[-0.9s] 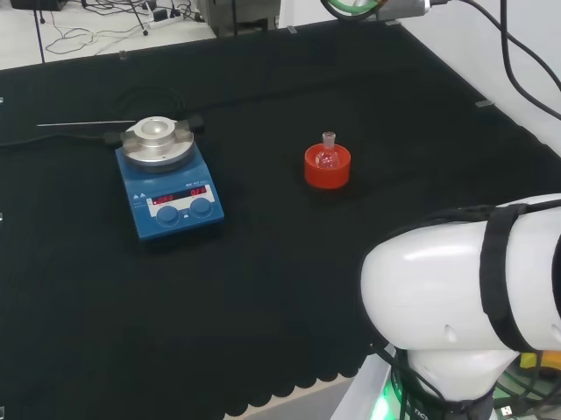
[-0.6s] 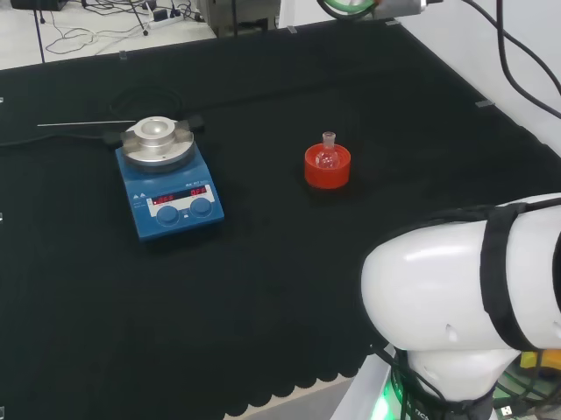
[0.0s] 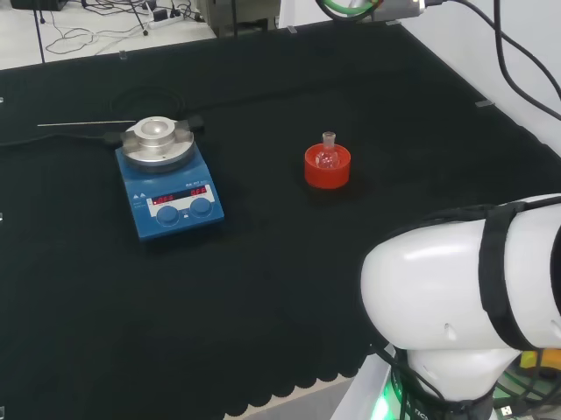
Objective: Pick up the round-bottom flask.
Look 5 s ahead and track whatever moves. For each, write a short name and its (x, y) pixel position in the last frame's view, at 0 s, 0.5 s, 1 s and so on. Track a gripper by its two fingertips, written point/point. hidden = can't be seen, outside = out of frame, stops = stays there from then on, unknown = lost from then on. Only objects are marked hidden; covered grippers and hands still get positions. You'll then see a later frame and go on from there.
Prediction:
robot gripper with white fingers: outside outside (304, 14)/(299, 4) (317, 68)/(312, 59) (333, 91)/(328, 82) (326, 125)/(322, 117) (319, 146)/(316, 138) (321, 151)/(319, 140) stops

